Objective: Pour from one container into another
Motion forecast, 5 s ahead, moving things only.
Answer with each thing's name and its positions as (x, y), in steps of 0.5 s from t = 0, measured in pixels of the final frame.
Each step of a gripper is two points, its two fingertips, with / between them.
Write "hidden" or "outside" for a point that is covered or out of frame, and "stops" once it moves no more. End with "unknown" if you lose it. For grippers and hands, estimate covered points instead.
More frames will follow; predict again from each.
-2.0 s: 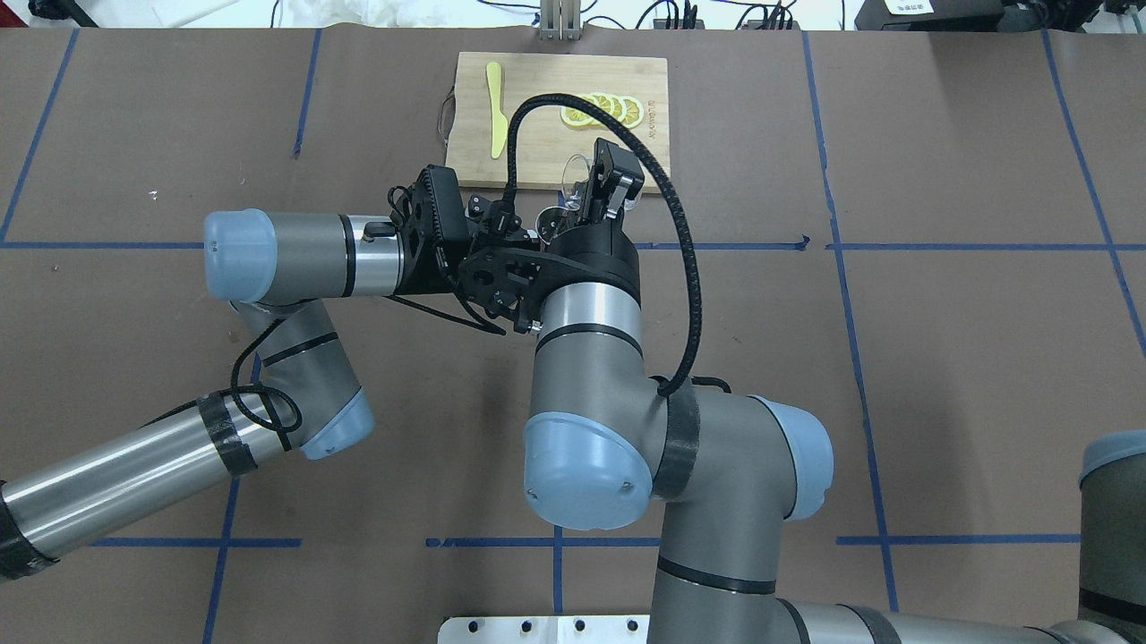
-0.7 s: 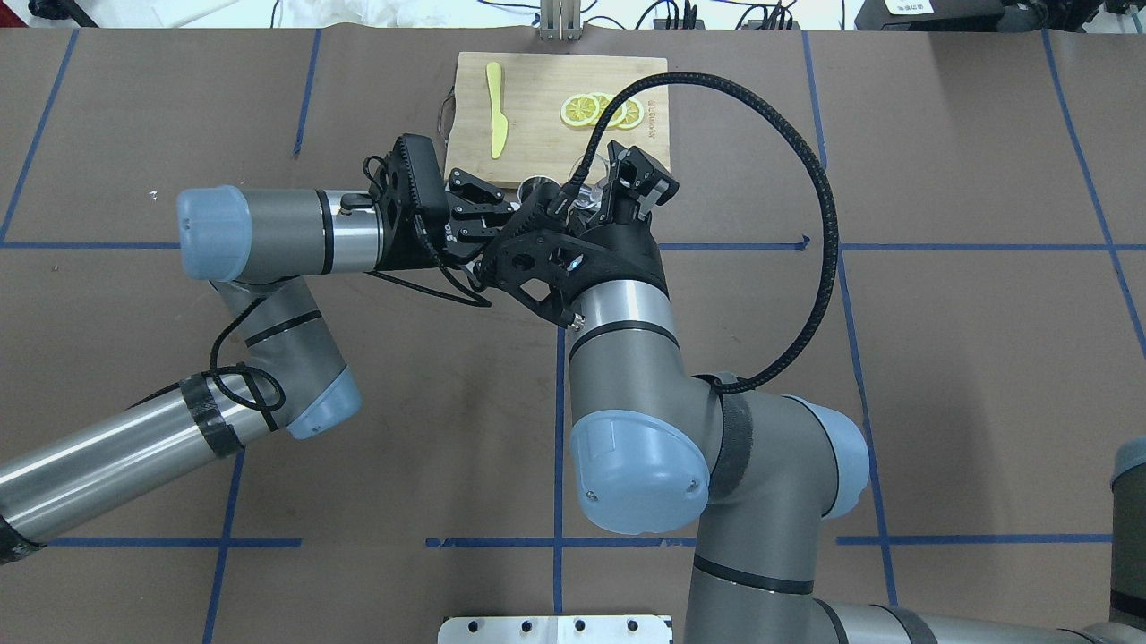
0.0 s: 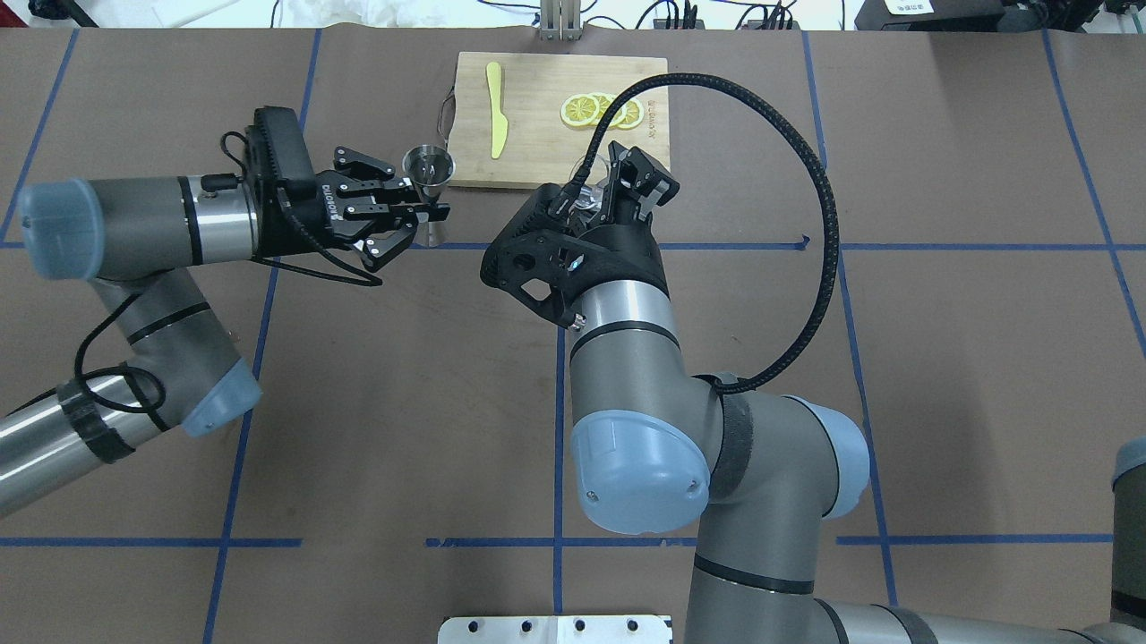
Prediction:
steel jigger: (430, 191) (299, 199) (150, 200) (50, 183) (40, 175) (60, 180) (60, 190) (49, 206) (65, 230) (94, 257) (89, 256)
clear glass cup: (591, 191) (591, 191) (593, 190) (595, 190) (596, 190) (596, 190) (597, 190) (598, 190) (604, 190) (614, 190) (616, 190)
robot's left gripper: (438, 195)/(444, 210) (317, 202)/(324, 216) (161, 202)/(171, 213) (50, 169)/(63, 177) (50, 162)/(62, 167) (89, 171)/(95, 172) (71, 181)/(81, 184) (53, 194)/(66, 199) (92, 241)/(107, 247) (109, 249)/(126, 253) (101, 246)/(119, 248)
robot's right gripper: (584, 177)/(616, 141) (584, 176)/(617, 141) (586, 177)/(617, 142) (589, 180)/(621, 144) (589, 179)/(621, 144) (589, 179)/(621, 144) (589, 179)/(621, 144) (590, 180)/(623, 145) (597, 182)/(629, 147) (606, 183)/(639, 148) (608, 182)/(641, 148)

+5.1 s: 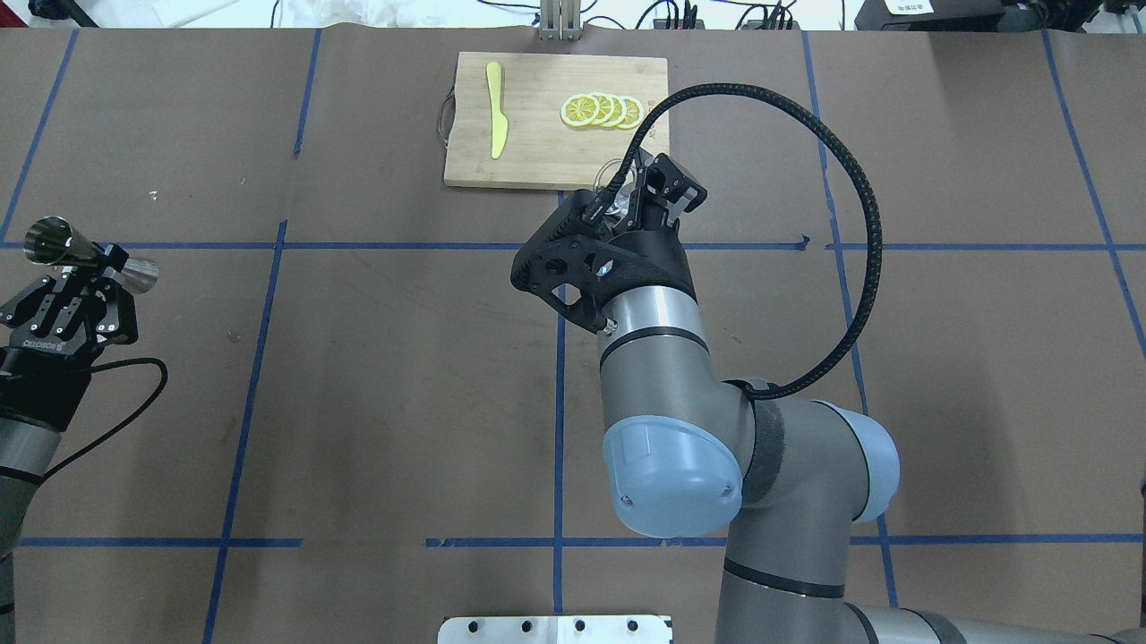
steel jigger: (88, 256) (104, 269) (119, 280) (130, 287) (148, 302) (168, 316) (183, 327) (193, 335) (201, 342) (208, 348) (209, 349)
robot's left gripper: (101, 246)/(118, 248) (122, 263)/(139, 266) (140, 272)/(156, 274) (126, 269)/(144, 270) (149, 289)/(167, 291) (180, 308)/(196, 312) (195, 322)/(210, 326) (202, 331)/(217, 335) (211, 335)/(226, 340) stops

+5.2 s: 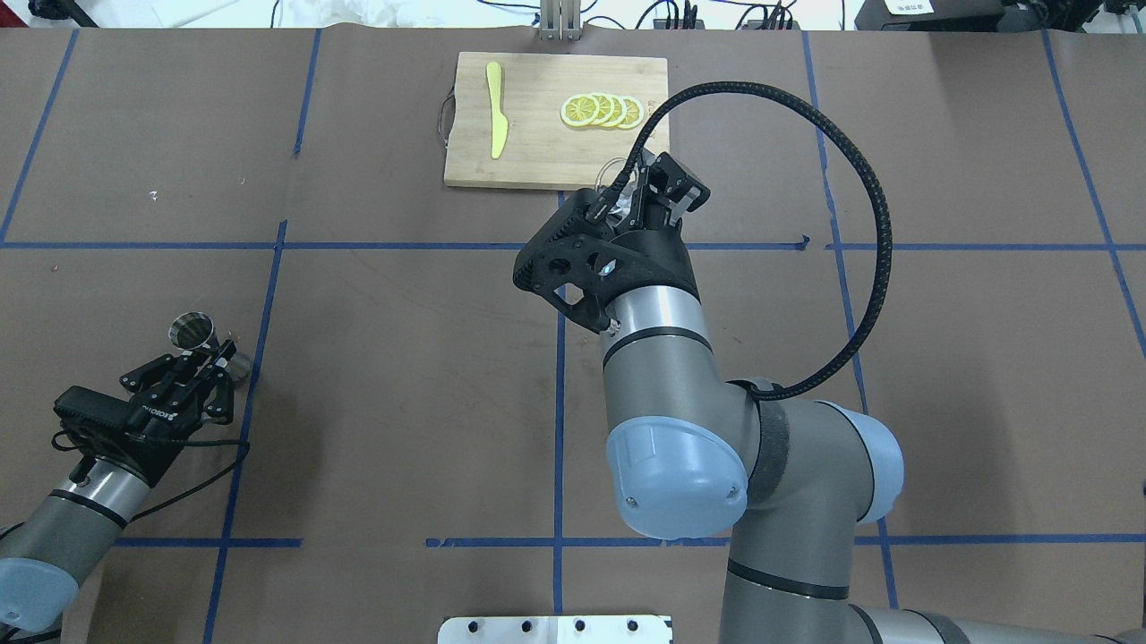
robot's left gripper: (219, 339)/(233, 344) (219, 339)/(233, 343) (219, 340)/(233, 344) (220, 341)/(235, 346) (221, 342)/(235, 347) (217, 344)/(240, 351) (214, 343)/(242, 352) (187, 341)/(249, 360) (164, 324)/(231, 341) (153, 308)/(223, 329) (101, 261)/(171, 301)

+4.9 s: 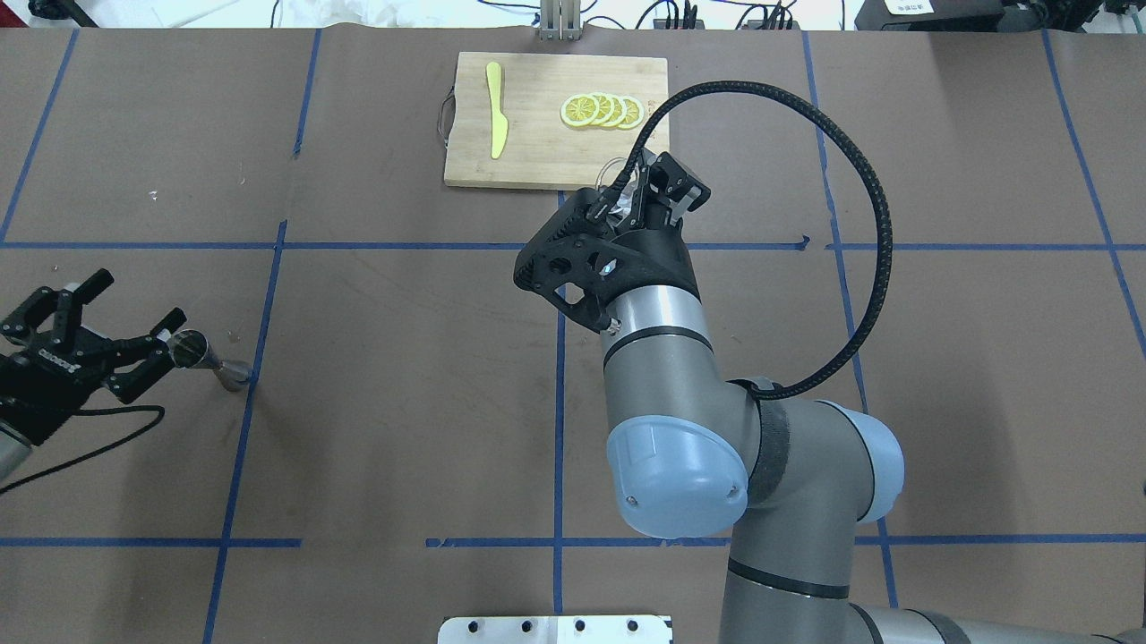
clear glass cup: (618, 188) (618, 188) (618, 188) (619, 187) (620, 184) (620, 184) (621, 185) (637, 193) (686, 211) (755, 240) (810, 267)
robot's left gripper: (111, 272)/(181, 309) (31, 189)/(100, 241) outside outside outside outside outside stops
robot's right gripper: (610, 181)/(643, 146) (610, 181)/(644, 146) (611, 181)/(644, 146) (610, 180)/(644, 145) (611, 178)/(645, 143) (610, 178)/(645, 143) (611, 180)/(646, 146) (622, 186)/(661, 157) (662, 200)/(708, 180) (733, 229)/(778, 217) (792, 253)/(835, 247)

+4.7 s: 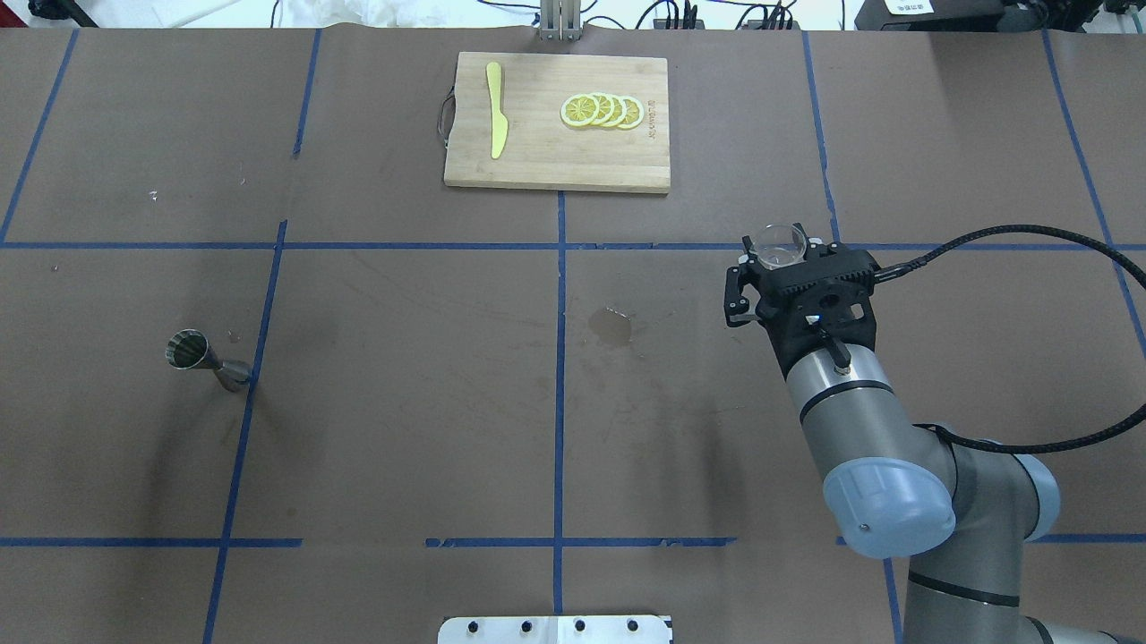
clear glass cup: (777, 249) (825, 276) (849, 300) (865, 322) (875, 336) (877, 341) stops
robot's right gripper: (752, 237)/(796, 227) (805, 258)/(847, 254) (826, 280)/(866, 279) (838, 298)/(876, 299) (854, 312)/(890, 313) (854, 319)/(890, 320) (853, 321)/(889, 322) (850, 323)/(889, 323) (834, 328)/(901, 329) (831, 313)/(900, 313) (846, 276)/(919, 270)

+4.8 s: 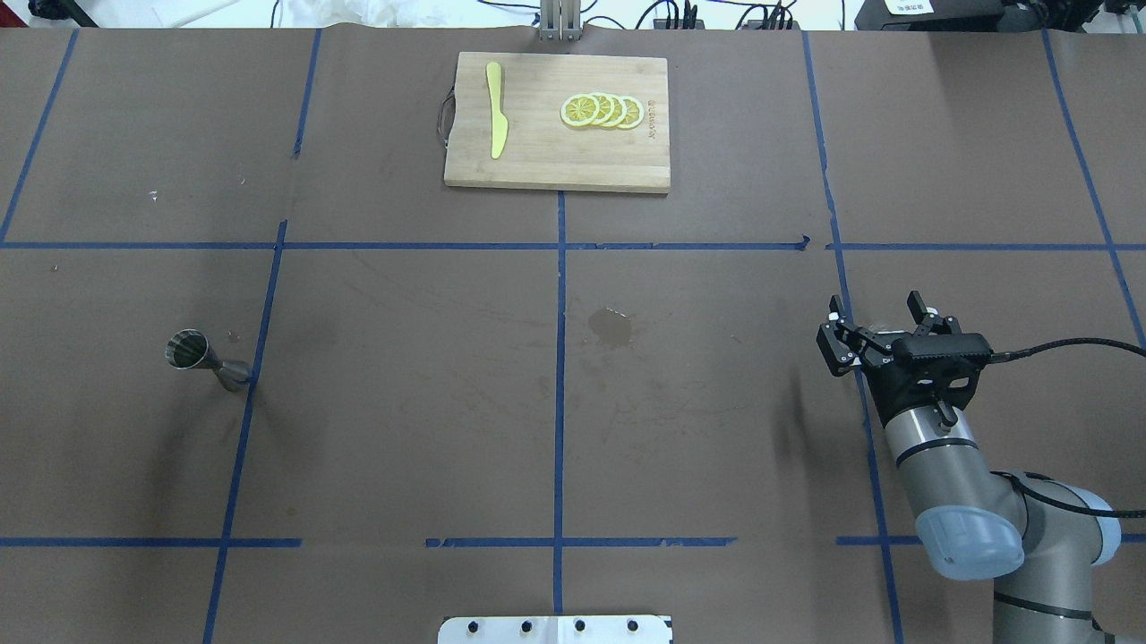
robot's right gripper: (836, 294)/(909, 290) (864, 251)/(937, 240) (933, 232)/(1003, 209) (1063, 219)/(1131, 183) outside outside outside stops

